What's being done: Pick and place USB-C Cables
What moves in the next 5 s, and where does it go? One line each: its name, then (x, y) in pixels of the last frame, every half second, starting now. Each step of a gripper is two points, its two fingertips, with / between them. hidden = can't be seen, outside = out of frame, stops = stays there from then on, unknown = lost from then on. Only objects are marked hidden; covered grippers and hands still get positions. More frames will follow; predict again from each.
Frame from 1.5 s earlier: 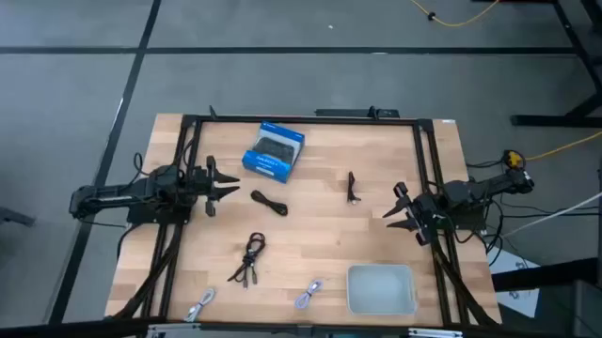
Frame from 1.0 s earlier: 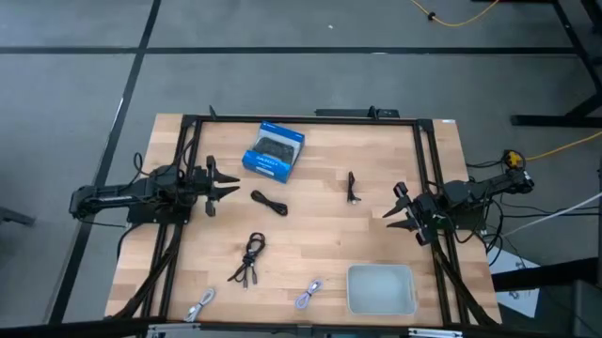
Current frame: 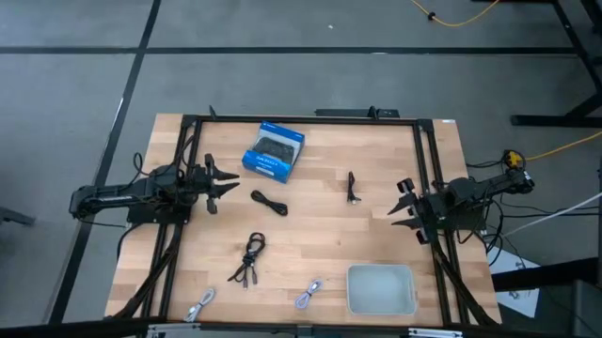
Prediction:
robot's left gripper: (240, 177)/(240, 183) (233, 158)/(234, 162) (233, 152)/(234, 156) (256, 149)/(259, 153) stops
robot's right gripper: (393, 225)/(389, 216) (397, 207)/(394, 198) (421, 166)/(423, 156) (373, 123)/(379, 118) (347, 153)/(352, 149) (341, 168)/(346, 164) (351, 180)/(356, 175) (350, 172)/(357, 170) (345, 188)/(352, 186) (353, 193)/(355, 192) (359, 205)/(361, 204)

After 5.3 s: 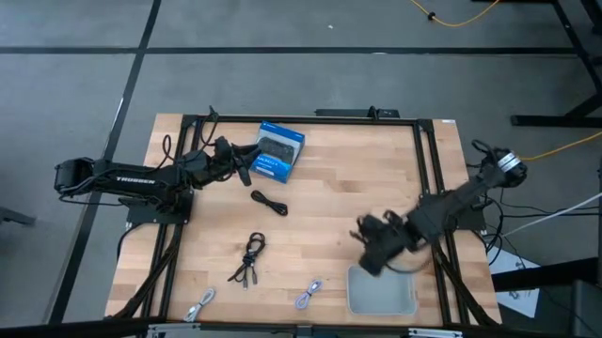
small black cable bundle: (364, 241) (379, 276) (394, 286) (393, 288) (395, 286) (394, 286) (393, 286) (389, 286) (386, 286) stops
robot's right gripper: (366, 248)/(367, 246) (382, 283)/(384, 279) (393, 293)/(394, 287) (392, 295)/(393, 290) (395, 293)/(397, 287) (394, 292)/(395, 287) (390, 289)/(392, 284) (390, 288)/(391, 283) (389, 288)/(390, 283) (398, 298)/(399, 293) (385, 288)/(386, 283)

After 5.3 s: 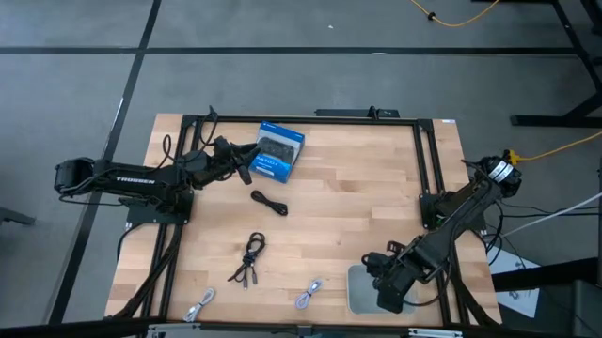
small black cable bundle: (384, 285) (374, 285) (367, 287) stops
robot's left gripper: (258, 144)/(261, 148) (258, 144)/(261, 148) (258, 144)/(261, 148) (258, 144)/(261, 148) (258, 144)/(261, 148) (258, 144)/(261, 148) (257, 199)/(258, 203) (212, 244)/(214, 249) (188, 273)/(193, 277) (202, 300)/(206, 304) (204, 295)/(208, 299)
robot's right gripper: (380, 285)/(381, 280) (371, 280)/(371, 275) (369, 272)/(370, 267) (356, 253)/(358, 244) (320, 213)/(325, 198) (312, 193)/(319, 180) (321, 193)/(329, 180) (325, 193)/(333, 180) (325, 200)/(333, 188) (325, 203)/(333, 191) (326, 207)/(334, 195)

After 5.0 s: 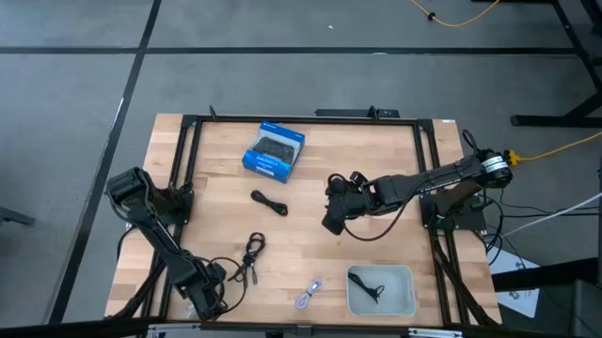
light gray cable bundle: (198, 303) hidden hidden (340, 230) (372, 259) (375, 275) (370, 284) stops
robot's left gripper: (204, 295)/(208, 299) (212, 266)/(213, 267) (270, 219)/(270, 220) (349, 232)/(349, 233) (375, 261)/(375, 262) (381, 282)/(381, 283) (385, 277)/(383, 287) (379, 271)/(377, 281) (311, 212)/(311, 222) (276, 161)/(277, 171) (266, 162)/(266, 171)
robot's right gripper: (326, 207)/(334, 195) (330, 212)/(335, 199) (391, 211)/(393, 197) (403, 222)/(410, 209) (398, 191)/(409, 182) (398, 183)/(410, 175) (399, 185)/(411, 176) (400, 189)/(412, 180) (401, 191)/(413, 182) stops

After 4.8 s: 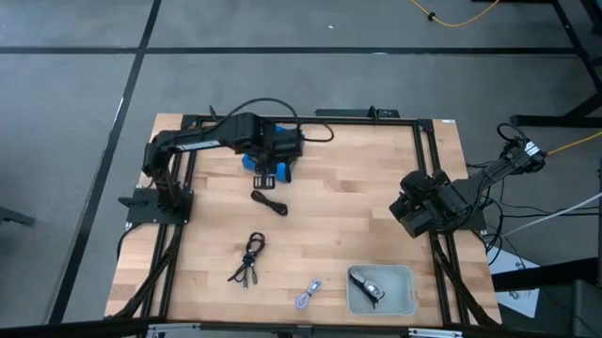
black figure-eight cable bundle: (269, 203) (269, 203) (269, 203) (269, 203) (269, 203) (269, 203) (269, 203) (269, 202) (276, 204) (311, 224) (331, 245)
robot's left gripper: (271, 156)/(271, 166) (273, 180)/(273, 188) (274, 193)/(273, 199) (273, 200)/(272, 206) (273, 198)/(272, 204) (273, 195)/(271, 202) (277, 201)/(274, 207) (275, 206)/(272, 211) (280, 207)/(279, 209) (318, 220)/(317, 223) (343, 266)/(341, 269)

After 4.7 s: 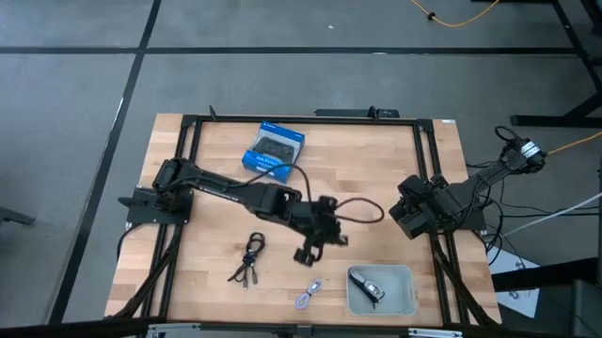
black figure-eight cable bundle: (330, 236) (332, 251) (333, 266) (339, 266) (342, 281) (341, 285) (345, 270) (343, 247) (308, 230) (307, 241) (314, 249)
robot's left gripper: (336, 239)/(335, 242) (340, 276)/(337, 278) (338, 262)/(336, 264) (344, 257)/(342, 258) (349, 277)/(347, 278) (347, 286)/(344, 286) (353, 268)/(351, 271) (351, 241)/(350, 244) (315, 225)/(315, 227) (309, 252)/(308, 254) (310, 256)/(309, 258)

